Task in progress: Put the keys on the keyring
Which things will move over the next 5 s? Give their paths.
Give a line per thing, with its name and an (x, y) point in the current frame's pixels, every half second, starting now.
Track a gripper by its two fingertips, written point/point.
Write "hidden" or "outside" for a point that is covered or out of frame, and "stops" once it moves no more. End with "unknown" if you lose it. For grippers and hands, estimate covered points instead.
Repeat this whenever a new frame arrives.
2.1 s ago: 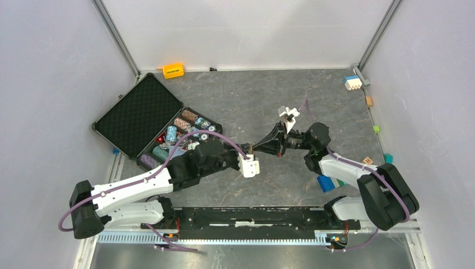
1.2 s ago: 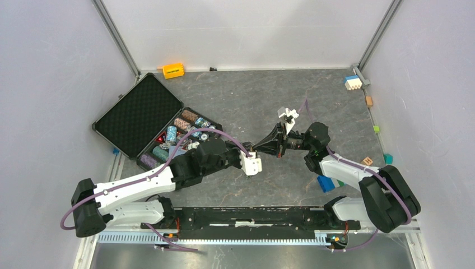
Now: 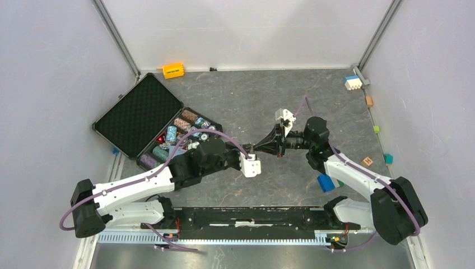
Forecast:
keyring with tagged keys: (252, 149) (252, 150) (253, 150) (253, 150) (252, 150) (253, 149) (257, 146) (265, 143) (273, 151) stops
robot's left gripper: (252, 146)/(252, 146) (252, 146)/(252, 146) (251, 145)/(251, 145) (252, 145)/(252, 145) (250, 145)/(250, 145) (251, 144)/(251, 144) (250, 142)/(250, 142) (255, 133)/(255, 133) (257, 153)/(257, 153) stops
robot's right gripper: (254, 147)/(254, 147) (254, 148)/(254, 148) (255, 147)/(255, 147) (255, 148)/(255, 146) (256, 153)/(257, 140) (256, 155)/(257, 141) (257, 146)/(257, 146) (272, 125)/(272, 125) (281, 138)/(281, 137) (280, 140)/(286, 132) (281, 144)/(291, 131)

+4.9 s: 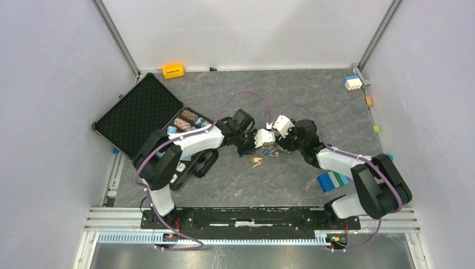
keyring with tagged keys: (272, 150) (272, 147) (275, 147) (277, 149) (276, 149) (273, 149) (267, 149) (264, 149) stops
key with yellow tag: (257, 161) (257, 161) (258, 161) hidden hidden hidden hidden hidden (240, 154) stops
robot's left gripper: (254, 153)/(254, 153) (240, 143)/(246, 153) (248, 148)/(254, 161) (258, 154)/(261, 164) (255, 154)/(256, 156) (248, 150)/(248, 150) (241, 151)/(241, 151) (233, 150)/(236, 160) (224, 131)/(233, 148) (188, 107)/(207, 116) (167, 105)/(186, 105)
robot's right gripper: (282, 142)/(291, 131) (277, 141)/(286, 124) (288, 143)/(299, 126) (291, 147)/(302, 131) (291, 148)/(302, 132) (291, 147)/(302, 131) (291, 147)/(302, 131) (290, 148)/(301, 132) (292, 142)/(307, 126) (299, 124)/(318, 111) (302, 115)/(323, 106)

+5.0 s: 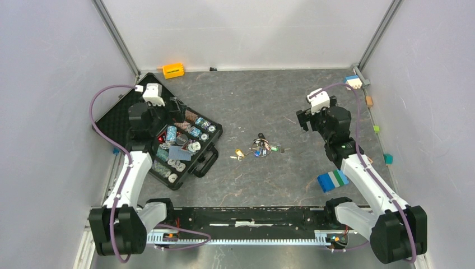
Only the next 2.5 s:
robot's left gripper: (167, 105)/(186, 106) (166, 101)/(185, 102) (160, 99)/(180, 99) (167, 114)/(186, 116) stops
robot's right gripper: (302, 115)/(324, 106) (303, 111)/(325, 103) (309, 114)/(333, 107) (312, 126)/(335, 119) stops

